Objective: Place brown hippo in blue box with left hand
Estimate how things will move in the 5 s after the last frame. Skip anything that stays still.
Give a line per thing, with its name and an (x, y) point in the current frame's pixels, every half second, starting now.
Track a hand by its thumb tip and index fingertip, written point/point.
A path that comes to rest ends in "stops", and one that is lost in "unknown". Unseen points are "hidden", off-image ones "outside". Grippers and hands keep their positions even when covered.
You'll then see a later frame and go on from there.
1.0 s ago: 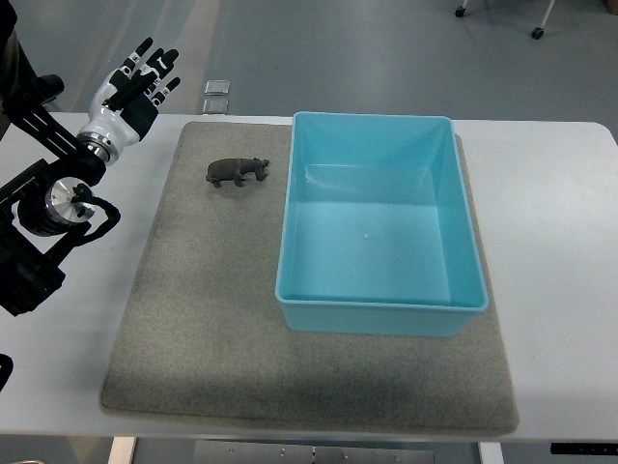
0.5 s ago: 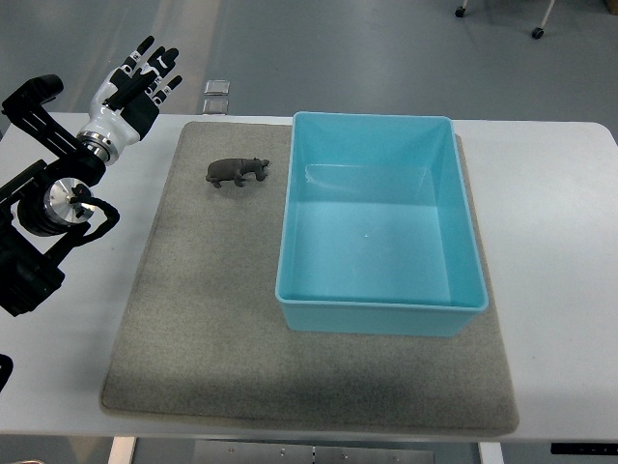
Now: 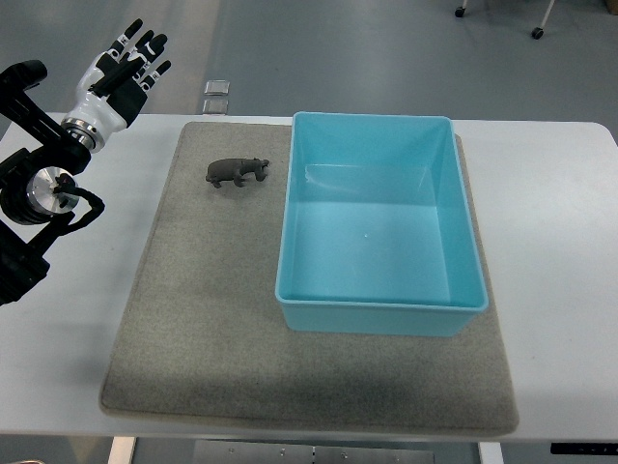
brown toy hippo: (237, 171) (237, 171) (237, 171) (237, 171) (237, 171) (237, 171) (237, 171) (237, 171) (237, 170) (237, 170) (245, 147)
black and white robot hand: (164, 37)/(140, 21) (179, 47)/(148, 6) (184, 59)/(157, 16) (216, 100)/(206, 40) (235, 141)/(242, 70) (227, 172)/(245, 106) (226, 185)/(247, 122) (229, 185)/(248, 129) (231, 180)/(246, 143) (233, 180)/(243, 155) (240, 158)/(251, 136)

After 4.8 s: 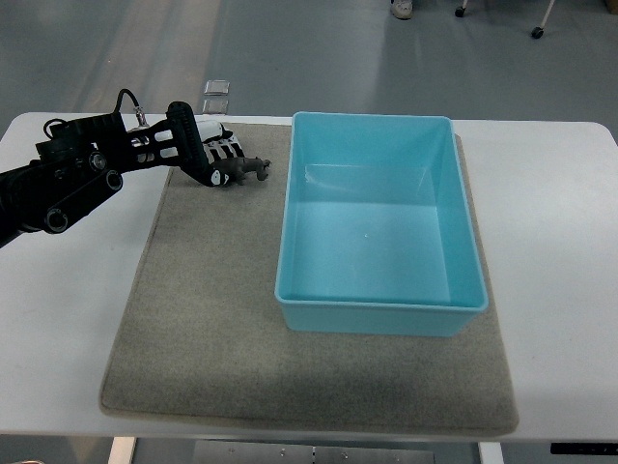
brown toy hippo: (238, 169) (255, 116) (305, 87) (372, 142) (394, 200) (389, 223) (385, 241) stops
black and white robot hand: (235, 180)/(244, 159) (248, 127)/(260, 103) (293, 99)/(312, 73) (357, 153)/(380, 129) (378, 211)/(406, 183) (371, 238)/(407, 198) (363, 241)/(404, 187) (340, 144)/(357, 67) (263, 61)/(234, 1) (210, 46)/(164, 14) (186, 48)/(149, 36)

